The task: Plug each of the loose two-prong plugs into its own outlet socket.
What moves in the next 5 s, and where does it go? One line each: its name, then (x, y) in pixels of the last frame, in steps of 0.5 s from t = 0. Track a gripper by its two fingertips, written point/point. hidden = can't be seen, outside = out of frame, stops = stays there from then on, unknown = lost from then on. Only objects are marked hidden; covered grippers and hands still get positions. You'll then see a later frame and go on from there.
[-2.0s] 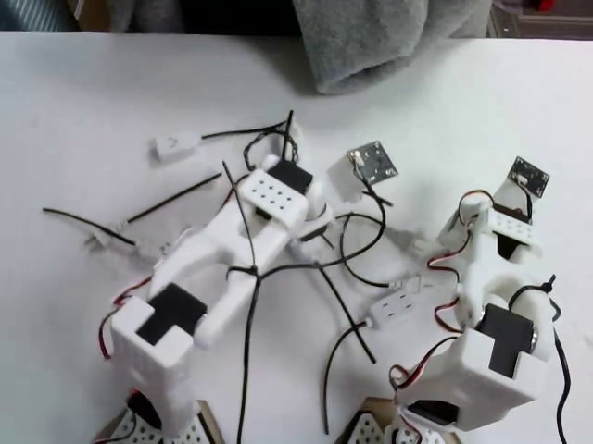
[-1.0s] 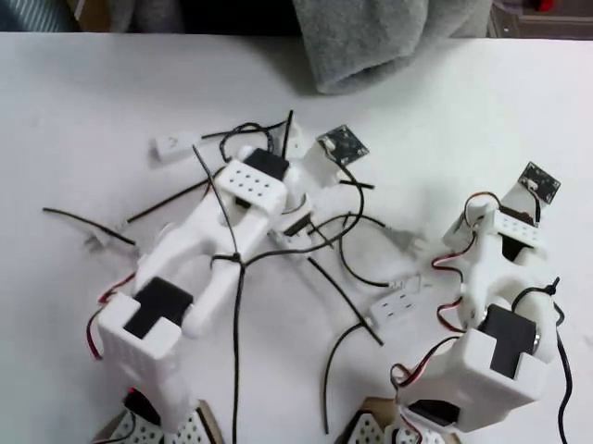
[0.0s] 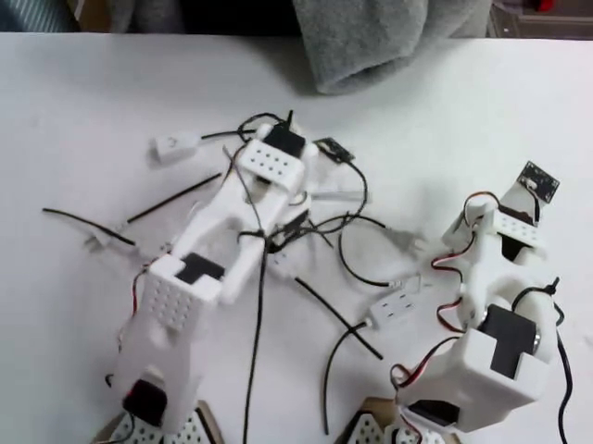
white outlet socket with black cord: (279, 262) (280, 263) (286, 255) (288, 248) (284, 246) (271, 226) (246, 178) (220, 129) (206, 111) (201, 113) (198, 114)
white two-prong plug with black cord: hidden (270, 235) (278, 226) (286, 222) (289, 226) (280, 207) (254, 155) (228, 104) (218, 88) (218, 97) (218, 100)
white outlet socket with black cord: (293, 145) (293, 145) (293, 145) (293, 145) (293, 145) (290, 144) (284, 141) (278, 138) (271, 134) (264, 128) (261, 126)
white two-prong plug with black cord: hidden hidden hidden hidden hidden hidden hidden (286, 116) (276, 113) (260, 109) (253, 107)
left gripper: (276, 251)/(261, 239) (278, 266)/(258, 250) (286, 245)/(265, 234) (292, 231)/(273, 223) (296, 239)/(277, 229) (288, 224)/(269, 213) (262, 173)/(241, 164) (236, 122)/(214, 116) (196, 104)/(173, 94) (147, 107)/(124, 90) (140, 147)/(109, 119)

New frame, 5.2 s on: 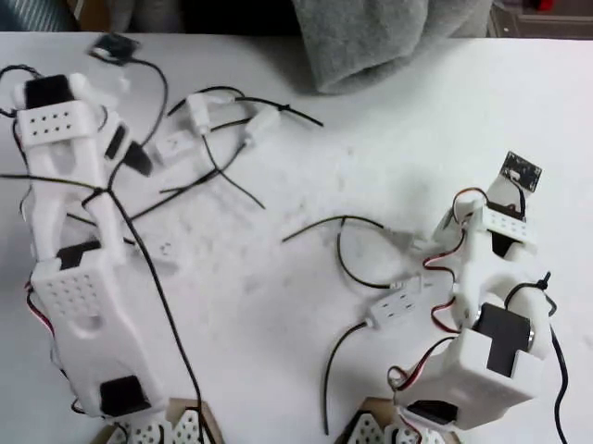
white outlet socket with black cord: (177, 145) (177, 145) (177, 145) (175, 144) (175, 144) (173, 144) (164, 140) (191, 167) (218, 195) (246, 223) (262, 268)
white outlet socket with black cord: (198, 114) (198, 114) (196, 112) (192, 113) (189, 113) (186, 112) (183, 113) (184, 117) (186, 121) stops
white two-prong plug with black cord: (218, 100) (218, 100) (216, 98) hidden hidden hidden (200, 105) (202, 106) (204, 108) stops
white outlet socket with black cord: (261, 126) (261, 126) (261, 126) (261, 126) (261, 126) (259, 127) (250, 130) stops
white two-prong plug with black cord: (253, 107) (253, 107) (253, 107) (251, 106) (251, 106) (249, 107) (239, 110) (237, 111) stops
left gripper: (148, 172)/(113, 140) (164, 167)/(139, 136) (177, 164)/(159, 135) (176, 154)/(163, 134) (173, 153)/(162, 134) (170, 152)/(160, 133) (163, 152)/(152, 130) (191, 185)/(178, 165) (219, 218)/(204, 200) (246, 252)/(231, 235) (273, 298)/(255, 279)

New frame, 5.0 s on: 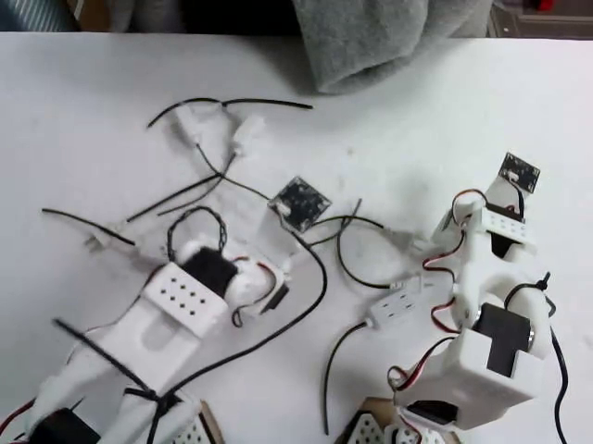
white outlet socket with black cord: (262, 268) (253, 276) (258, 300) (258, 300) (258, 300) (258, 300) (259, 306) (248, 293) (225, 266) (196, 241) (206, 249)
left gripper: (273, 298)/(255, 279) (252, 303)/(237, 286) (258, 305)/(234, 286) (183, 265)/(161, 252) (252, 302)/(229, 282) (256, 309)/(233, 289) (263, 323)/(241, 301) (258, 316)/(239, 294) (235, 287)/(219, 269) (201, 254)/(184, 237) (211, 265)/(193, 246)

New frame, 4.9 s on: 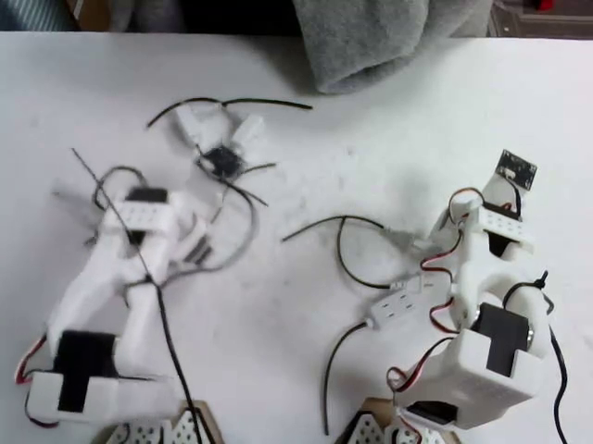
white outlet socket with black cord: (196, 243) (250, 274) (246, 276) (246, 276) (246, 276) (246, 276) (260, 284) stops
left gripper: (200, 258)/(183, 240) (252, 291)/(234, 272) (256, 295)/(233, 272) (263, 318)/(235, 296) (245, 310)/(217, 291) (256, 318)/(229, 300) (280, 335)/(252, 314) (210, 274)/(181, 261) (127, 237)/(100, 219) (96, 241)/(71, 212) (99, 246)/(75, 215)

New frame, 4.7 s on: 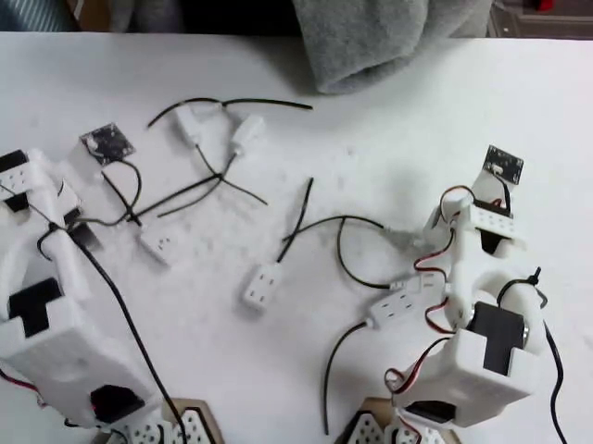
white outlet socket with black cord: (158, 244) (158, 244) (158, 244) (158, 244) (158, 244) (170, 248) hidden hidden (219, 256) (224, 252) (224, 252)
white two-prong plug with black cord: (106, 237) (106, 237) (106, 237) (104, 236) (103, 237) (113, 243) hidden hidden (143, 259) (138, 250) (160, 239)
left gripper: (96, 247)/(71, 215) (101, 245)/(78, 215) (106, 244)/(84, 215) (113, 246)/(93, 220) (112, 246)/(96, 226) (117, 250)/(104, 233) (132, 258)/(119, 243) (150, 258)/(132, 250) (160, 257)/(138, 259) (155, 251)/(133, 253) (176, 246)/(155, 244)

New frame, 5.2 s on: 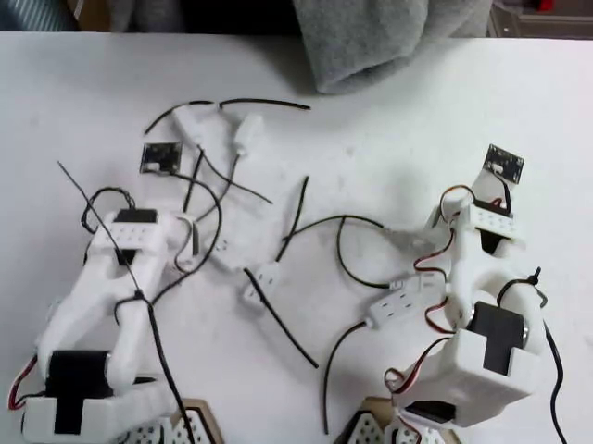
white two-prong plug with black cord: (177, 243) (179, 249) (181, 267) (180, 271) (180, 274) (180, 274) (178, 273) (179, 274) (180, 274) (179, 273) (197, 276)
left gripper: (193, 252)/(172, 249) (195, 255)/(173, 253) (204, 267)/(172, 261) (189, 266)/(159, 262) (174, 265)/(145, 263) (183, 272)/(155, 267) (190, 277)/(160, 272) (191, 278)/(169, 273) (188, 280)/(169, 273) (187, 287)/(168, 276) (204, 286)/(185, 275)

